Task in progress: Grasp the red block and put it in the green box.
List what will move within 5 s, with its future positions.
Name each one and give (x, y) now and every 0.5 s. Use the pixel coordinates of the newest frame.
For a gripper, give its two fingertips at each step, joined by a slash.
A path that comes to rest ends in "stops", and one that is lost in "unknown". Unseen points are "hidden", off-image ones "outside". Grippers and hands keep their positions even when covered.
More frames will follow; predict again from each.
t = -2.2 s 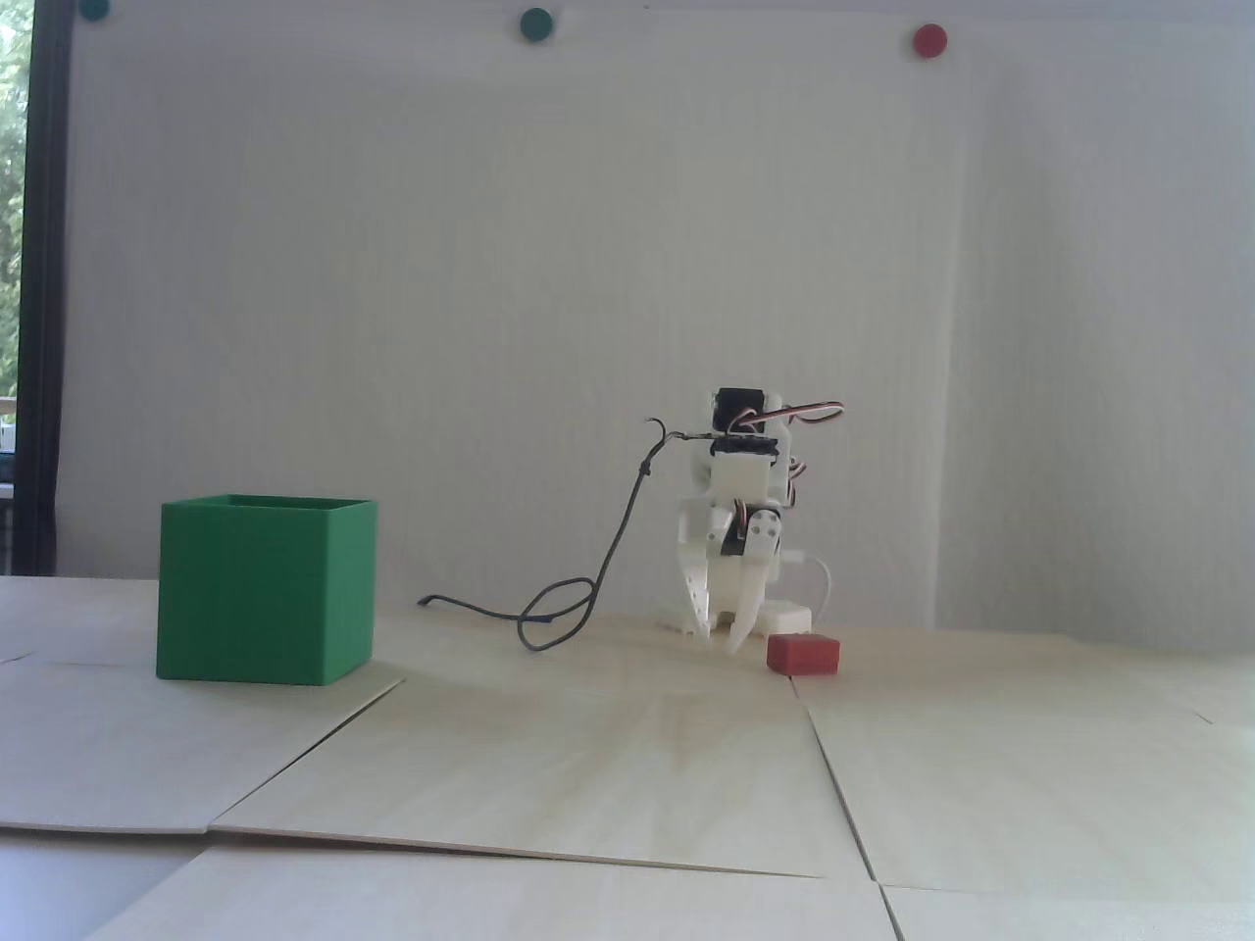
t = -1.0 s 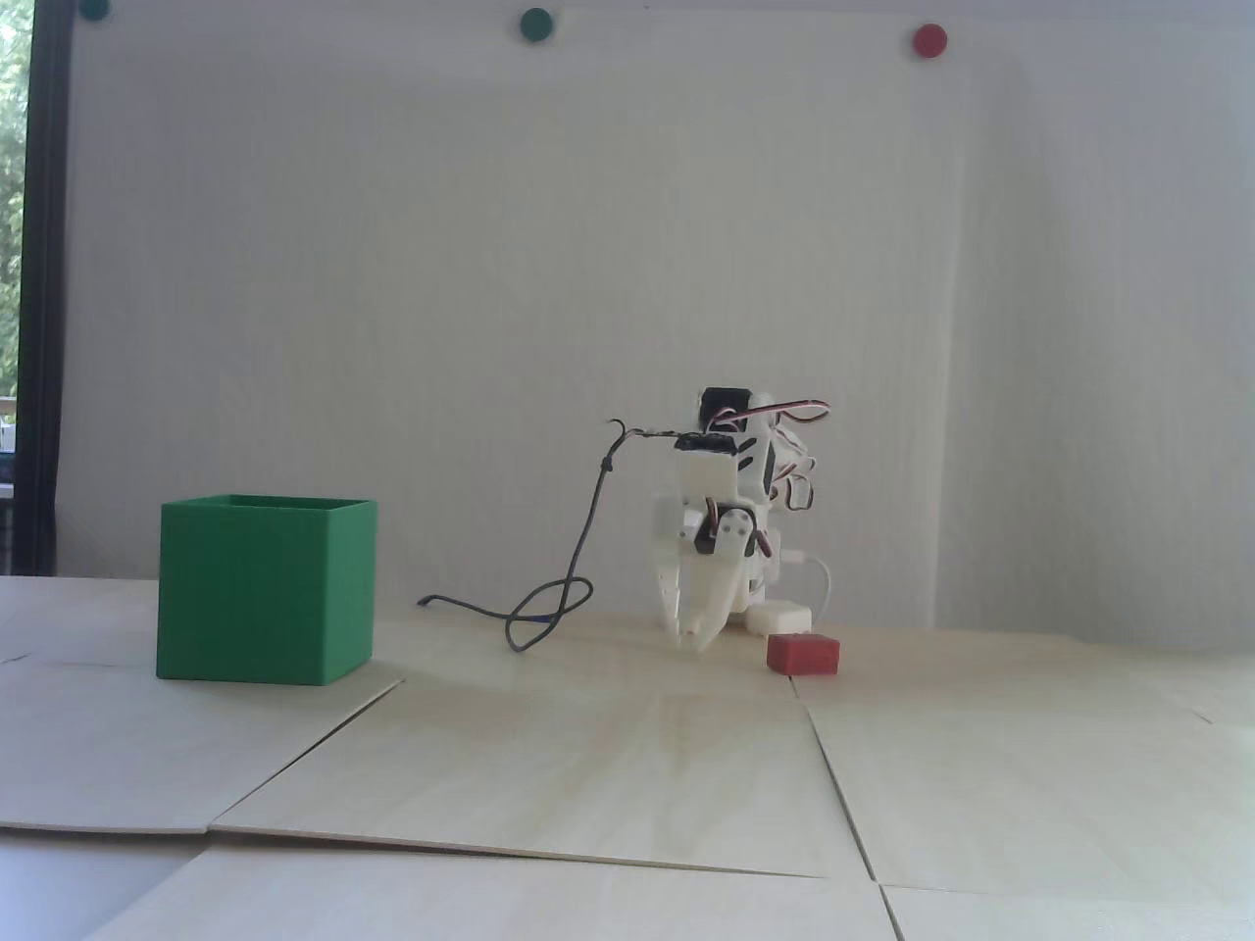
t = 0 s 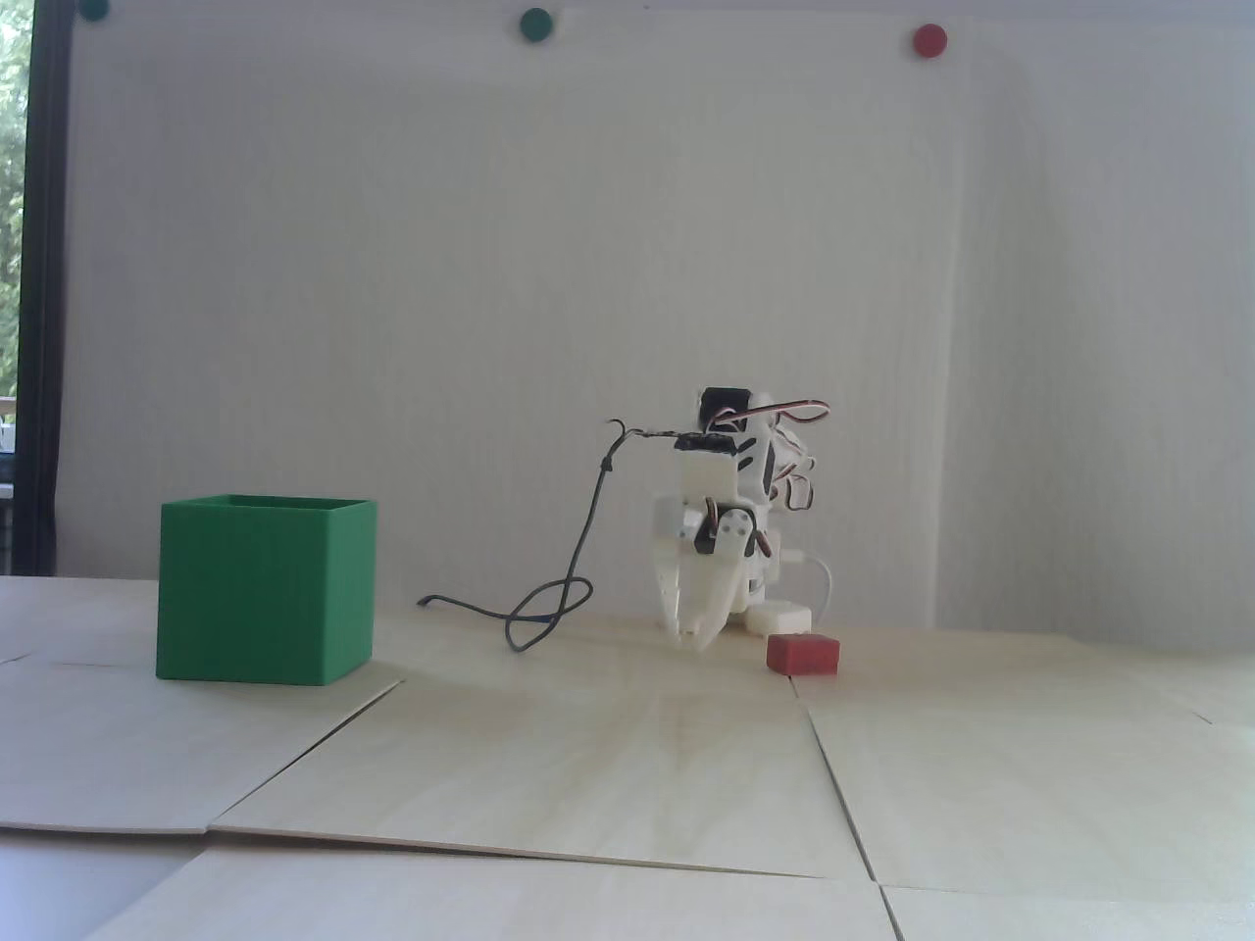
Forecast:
gripper: (700, 634)/(700, 634) (741, 637)/(741, 637) (772, 637)/(772, 637) (824, 535)/(829, 526) (833, 523)/(840, 513) (827, 573)/(846, 559) (825, 620)/(848, 598) (853, 625)/(875, 603) (852, 628)/(874, 611) (816, 632)/(840, 628) (795, 632)/(753, 628)

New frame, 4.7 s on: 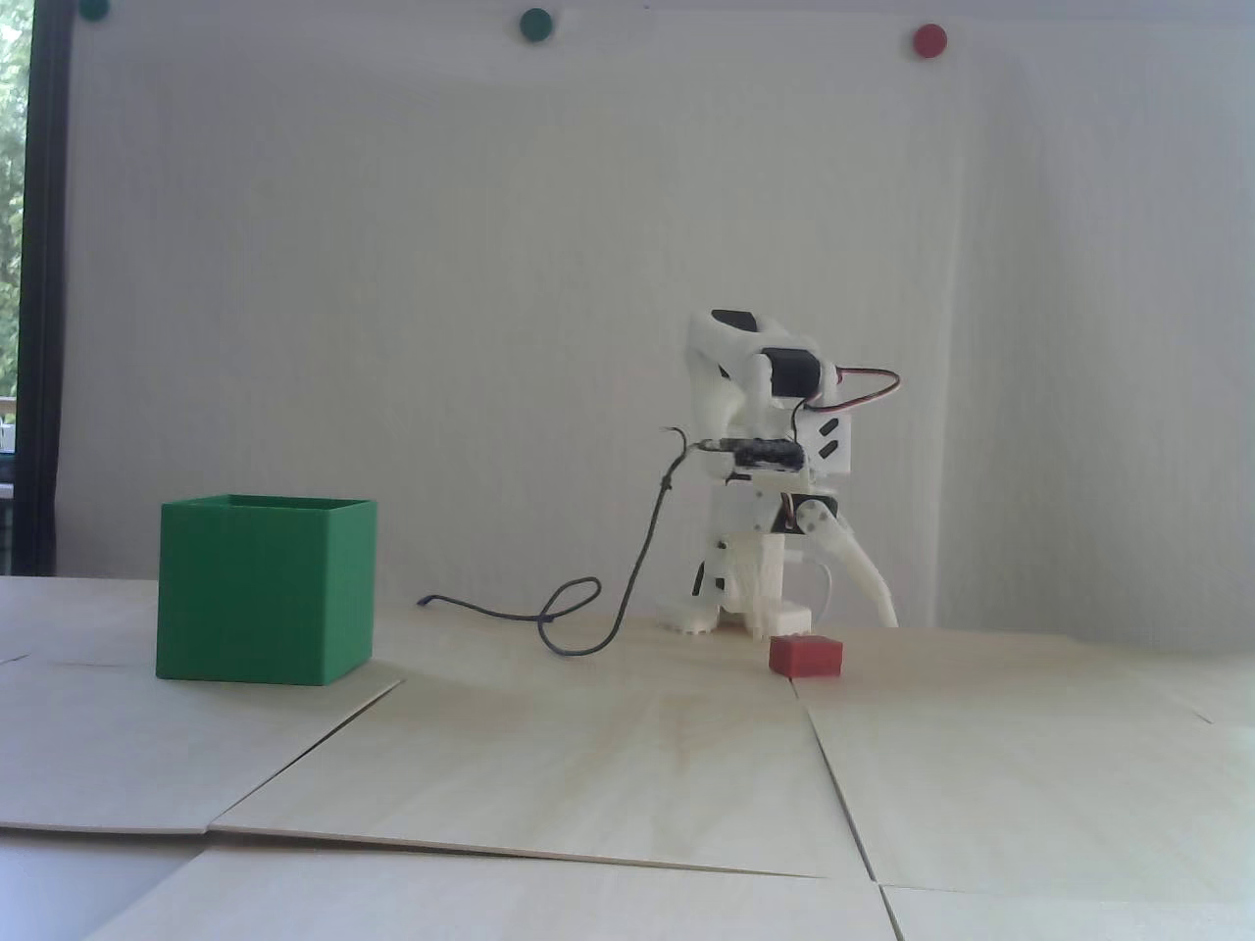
gripper: (805, 632)/(799, 628) (787, 628)/(734, 617) (747, 622)/(697, 603) (816, 632)/(796, 623) (794, 638)/(773, 625) (787, 657)/(765, 652) (794, 655)/(792, 654) (806, 655)/(790, 650) (813, 656)/(807, 651) (778, 659)/(766, 654) (776, 668)/(773, 667)

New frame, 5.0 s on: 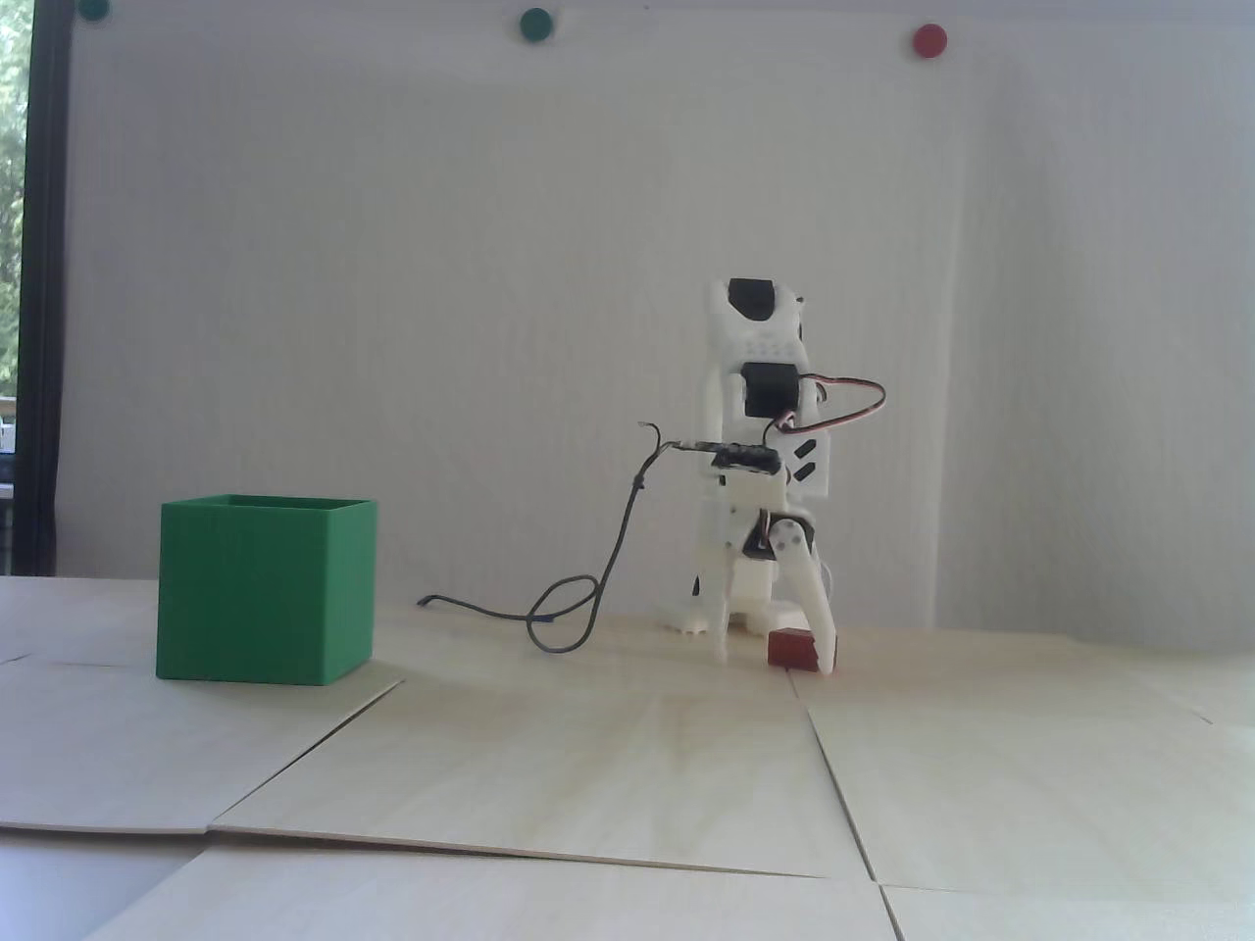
red block: (802, 651) (808, 649) (808, 647) (808, 647) (808, 647) (808, 647) (808, 647) (762, 538) (561, 459) (388, 408) hidden
gripper: (776, 668)/(773, 667) (778, 655)/(777, 658) (792, 628)/(797, 626) (793, 645)/(798, 643) (796, 645)/(802, 639) (797, 645)/(805, 638) (796, 646)/(801, 642) (771, 594)/(766, 588) (579, 436)/(547, 420) (411, 416)/(374, 395) (405, 405)/(367, 383)

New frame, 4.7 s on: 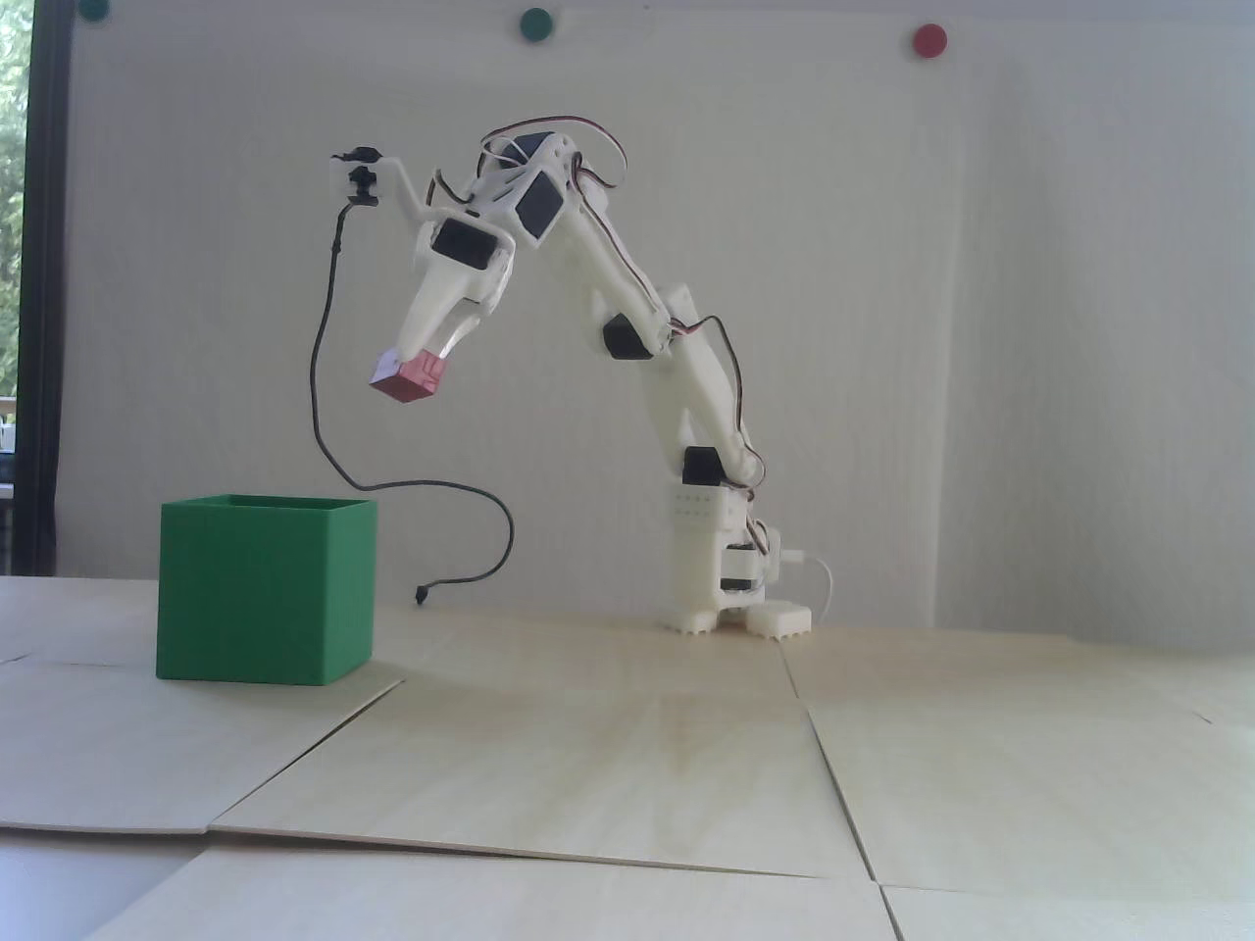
gripper: (425, 384)/(388, 360) (361, 419)/(325, 396) (345, 415)/(310, 392) (345, 414)/(291, 380) (466, 452)/(465, 451) (546, 548)/(545, 548) (608, 461)/(608, 460) (719, 473)/(719, 473) (717, 591)/(717, 591) (729, 634)/(729, 634) (729, 656)/(729, 656)

